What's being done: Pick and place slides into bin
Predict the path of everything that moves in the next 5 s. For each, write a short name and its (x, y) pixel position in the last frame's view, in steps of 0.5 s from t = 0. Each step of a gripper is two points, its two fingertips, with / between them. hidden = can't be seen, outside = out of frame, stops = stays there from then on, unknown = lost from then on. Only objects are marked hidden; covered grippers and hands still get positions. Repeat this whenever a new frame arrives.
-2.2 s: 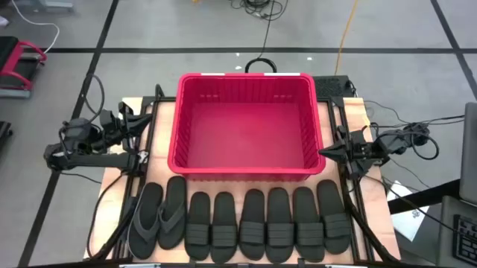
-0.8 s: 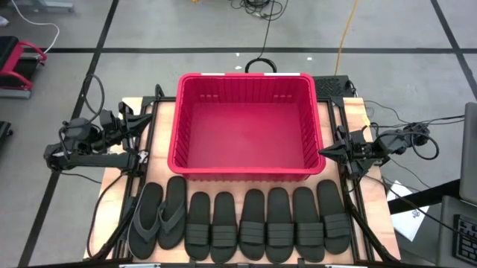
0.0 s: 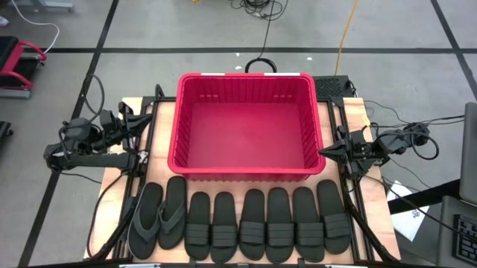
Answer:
robot's right gripper: (319, 153)/(319, 153) (319, 152)/(319, 152) (320, 150)/(320, 150) (321, 139)/(321, 139) (340, 124)/(340, 121) (354, 179)/(351, 174) (355, 204)/(351, 199) (346, 216)/(342, 211) (340, 217)/(336, 209) (337, 226)/(332, 220) (335, 226)/(334, 225)

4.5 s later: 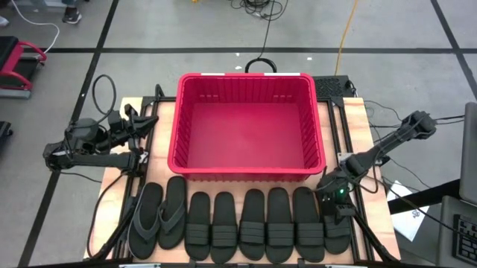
black slide sandal: (333, 217) (335, 220) (337, 223) (340, 226) (338, 229) (343, 225) (332, 168) (312, 118) (296, 104) (293, 112) (292, 119)
robot's right gripper: (336, 226)/(332, 219) (335, 225)/(334, 224) (336, 229)/(336, 229) (341, 231)/(341, 231) (340, 235)/(339, 235) (348, 235)/(348, 235) (332, 181)/(332, 181) (309, 118)/(309, 118) (292, 119)/(292, 119) (288, 130)/(288, 130) (288, 135)/(288, 135)

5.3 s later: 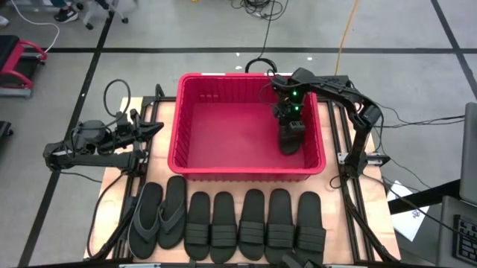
black slide sandal: (291, 123) (289, 128) (288, 132) stops
robot's left gripper: (164, 124)/(165, 125) (164, 124)/(164, 125) (164, 124)/(164, 125) (164, 124)/(164, 125) (164, 124)/(164, 125) (164, 124)/(164, 125) (164, 124)/(164, 125) (164, 124)/(164, 125) (162, 121)/(162, 122) (162, 121)/(162, 122) (152, 117)/(151, 118)
robot's right gripper: (289, 132)/(289, 132) (288, 134)/(287, 134) (289, 133)/(289, 133) (292, 133)/(292, 133) (292, 133)/(292, 132) (289, 130)/(290, 125) (290, 121)/(290, 115) (300, 103)/(300, 103) (314, 125)/(314, 125) (307, 115)/(307, 115) (313, 140)/(313, 140)

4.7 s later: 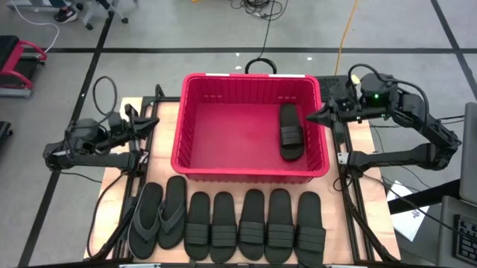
robot's left gripper: (159, 118)/(159, 120) (167, 125)/(166, 125) (185, 131)/(185, 132) (180, 148)/(180, 148) (176, 142)/(175, 144) stops
robot's right gripper: (306, 119)/(306, 119) (319, 158)/(319, 158) (324, 183)/(324, 183) (328, 234)/(328, 234) (327, 237)/(327, 237) (327, 228)/(326, 226) (320, 236)/(317, 227) (312, 241)/(309, 233) (313, 239)/(311, 233) (316, 242)/(316, 242) (323, 252)/(323, 252)

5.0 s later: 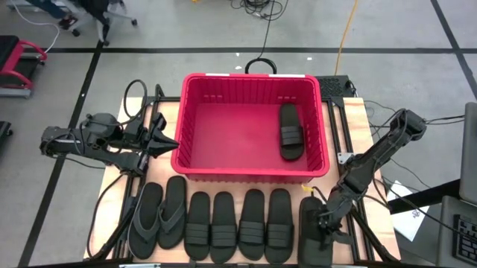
black slide sandal: (315, 236) (315, 210) (315, 184) (323, 151) (366, 89) (342, 92) (301, 111) (283, 118) (279, 117) (271, 120) (268, 126)
robot's left gripper: (178, 144)/(177, 146) (178, 144)/(177, 147) (178, 145)/(177, 147) (179, 141)/(178, 143) (181, 132)/(181, 134) (182, 131)/(182, 133) (183, 142)/(183, 144) (183, 147)/(182, 149) (183, 148)/(183, 150) (184, 142)/(184, 144) (185, 141)/(185, 143)
robot's right gripper: (323, 252)/(323, 252) (336, 267)/(336, 267) (315, 216)/(315, 216) (333, 170)/(333, 170) (357, 100)/(357, 99) (352, 107)/(352, 107) (307, 122)/(307, 122) (281, 106)/(281, 106) (281, 127)/(281, 127) (275, 130)/(275, 130) (272, 134)/(272, 134)

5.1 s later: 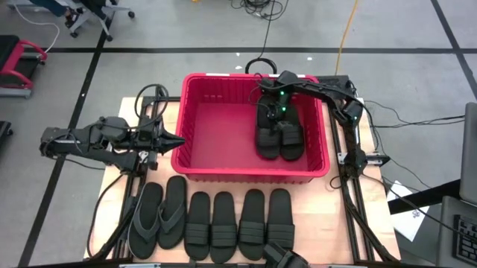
robot's left gripper: (185, 140)/(185, 142) (185, 140)/(185, 141) (185, 140)/(185, 142) (185, 140)/(185, 142) (185, 142)/(185, 143) (185, 142)/(185, 144) (184, 143)/(184, 145) (173, 140)/(173, 142) (171, 141)/(171, 143) (171, 140)/(170, 142) (171, 122)/(172, 123)
robot's right gripper: (272, 135)/(272, 135) (272, 137)/(272, 137) (274, 133)/(274, 133) (274, 131)/(273, 130) (274, 129)/(273, 125) (272, 117)/(271, 110) (252, 100)/(252, 98) (251, 133)/(251, 133) (285, 143)/(285, 143) (298, 159)/(298, 159) (311, 187)/(311, 187)

